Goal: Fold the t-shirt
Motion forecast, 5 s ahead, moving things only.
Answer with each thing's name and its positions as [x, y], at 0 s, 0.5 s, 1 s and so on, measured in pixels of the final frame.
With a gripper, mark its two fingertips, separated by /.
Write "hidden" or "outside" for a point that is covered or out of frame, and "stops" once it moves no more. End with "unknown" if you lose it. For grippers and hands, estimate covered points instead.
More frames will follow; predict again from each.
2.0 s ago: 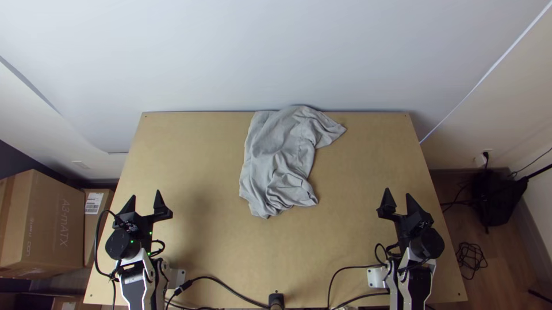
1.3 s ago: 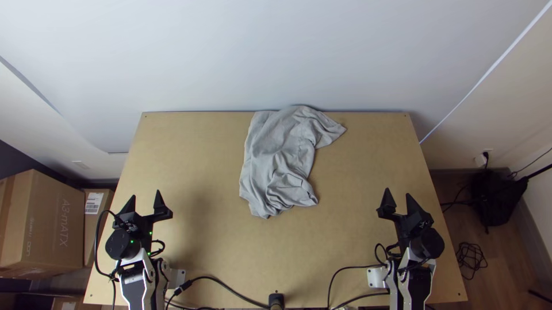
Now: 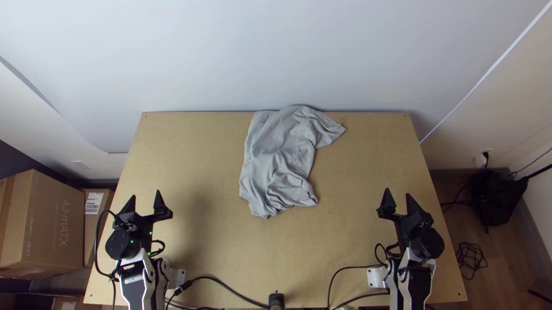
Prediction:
robot's left gripper: [137, 195]/[163, 191] [140, 195]/[165, 190] [144, 196]/[169, 191] [139, 183]/[165, 178] [137, 167]/[166, 165] [136, 170]/[164, 166] [135, 178]/[162, 172] [127, 177]/[154, 167] [122, 180]/[148, 167] [122, 181]/[148, 169] [122, 185]/[148, 173]
robot's right gripper: [385, 187]/[407, 193] [382, 188]/[404, 193] [369, 189]/[390, 191] [379, 182]/[399, 185] [373, 163]/[393, 164] [338, 174]/[356, 177] [317, 192]/[336, 195] [282, 199]/[304, 202] [268, 195]/[290, 197] [261, 198]/[284, 198] [267, 193]/[289, 196]

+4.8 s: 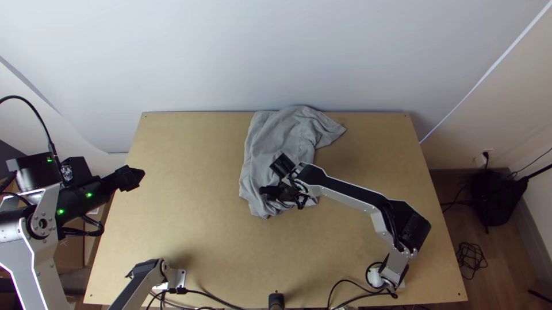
grey t-shirt: [283, 158] [284, 158] [288, 159] [290, 165] [292, 171] [293, 173] [294, 175] [294, 175] [294, 175] [294, 174] [290, 172]
robot's left gripper: [123, 184]/[149, 172] [129, 182]/[155, 172] [159, 155]/[183, 152] [204, 134]/[227, 136] [246, 135]/[266, 141] [274, 144]/[294, 153] [282, 150]/[301, 158] [286, 156]/[304, 165] [292, 162]/[310, 171] [287, 159]/[306, 167] [265, 131]/[286, 136]
robot's right gripper: [261, 198]/[283, 199] [289, 187]/[310, 193] [319, 192]/[339, 203] [311, 228]/[333, 230] [307, 258]/[328, 249] [303, 271]/[322, 257] [302, 271]/[320, 257] [303, 269]/[321, 256] [302, 266]/[321, 254] [304, 252]/[324, 244] [314, 225]/[334, 225]

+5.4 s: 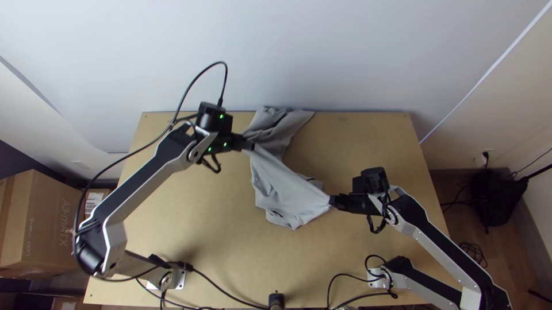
grey t-shirt: [281, 170] [278, 181] [274, 192] [274, 195] [274, 195] [275, 194] [277, 187] [276, 180] [266, 188] [258, 193] [258, 193]
robot's left gripper: [234, 139]/[258, 143] [242, 212]/[242, 212] [236, 220]/[250, 240] [232, 163]/[252, 175] [233, 171]/[251, 183] [237, 181]/[254, 194] [224, 148]/[244, 157] [182, 129]/[207, 132] [194, 205]/[215, 217] [187, 214]/[203, 228] [207, 180]/[223, 191]
robot's right gripper: [318, 200]/[337, 204] [323, 196]/[342, 202] [331, 196]/[349, 204] [332, 199]/[350, 206] [336, 200]/[354, 207] [336, 199]/[354, 207] [341, 193]/[358, 202] [354, 167]/[371, 176] [338, 189]/[356, 193] [336, 196]/[355, 200] [335, 196]/[354, 200]

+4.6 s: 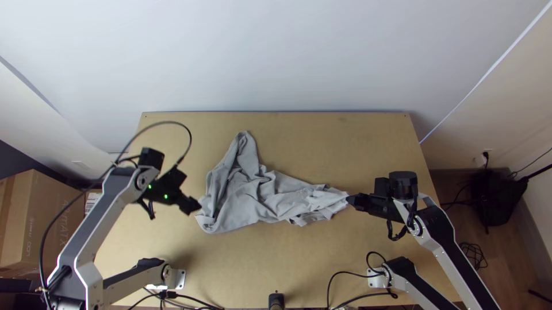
grey t-shirt: [258, 193] [258, 193] [258, 193] [258, 193] [258, 193] [258, 193] [258, 192] [261, 189] [264, 170] [262, 123] [265, 140]
robot's left gripper: [187, 201]/[204, 212] [212, 180]/[228, 191] [223, 181]/[239, 188] [226, 183]/[242, 189] [228, 181]/[244, 187] [227, 180]/[243, 186] [228, 184]/[244, 191] [215, 169]/[233, 172] [172, 133]/[195, 131] [103, 70]/[137, 64] outside/[42, 32]
robot's right gripper: [336, 196]/[355, 200] [334, 196]/[354, 200] [335, 196]/[354, 200] [336, 195]/[355, 200] [336, 194]/[355, 199] [336, 194]/[355, 199] [336, 195]/[355, 200] [344, 190]/[363, 197] [360, 152]/[382, 158] [376, 70]/[400, 73] [470, 36]/[498, 34]

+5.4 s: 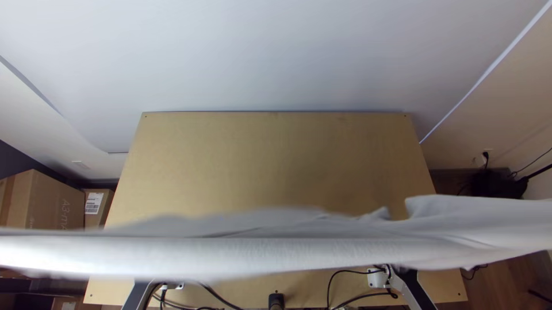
grey t-shirt: [285, 239] [261, 226] [260, 208] [260, 190] [258, 175] stops
robot's left gripper: outside [121, 154]/[152, 152] [168, 146]/[189, 141] [178, 113]/[196, 107] [171, 94]/[189, 87] [168, 111]/[182, 96] [156, 115]/[170, 98] [105, 124]/[128, 112] [108, 157]/[136, 151] [115, 162]/[142, 158] [142, 197]/[167, 203]
robot's right gripper: outside [379, 132]/[398, 133] [339, 138]/[356, 144] [333, 111]/[349, 120] [348, 91]/[362, 102] [377, 98]/[393, 113] [359, 186]/[377, 200] [338, 214]/[358, 225] [325, 208]/[344, 218] [315, 207]/[334, 215] [311, 203]/[330, 210]

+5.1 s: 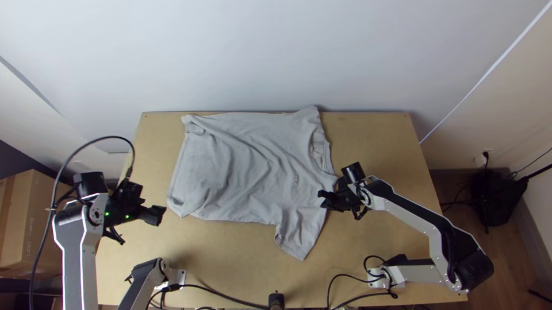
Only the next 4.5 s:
grey t-shirt: [255, 174] [256, 174] [256, 174] [256, 174] [258, 173] [261, 167] [267, 151] [257, 110] [262, 74] [284, 187]
robot's left gripper: [145, 201]/[169, 211] [163, 210]/[178, 228] [173, 210]/[185, 229] [177, 208]/[188, 225] [178, 205]/[190, 221] [173, 188]/[191, 198] [159, 161]/[182, 162] [112, 88]/[143, 83] [41, 23]/[82, 13] outside
robot's right gripper: [311, 202]/[330, 209] [312, 201]/[331, 208] [315, 200]/[334, 209] [316, 199]/[334, 208] [318, 198]/[336, 206] [331, 185]/[347, 195] [345, 158]/[363, 166] [370, 75]/[396, 81] [423, 0]/[454, 10] outside

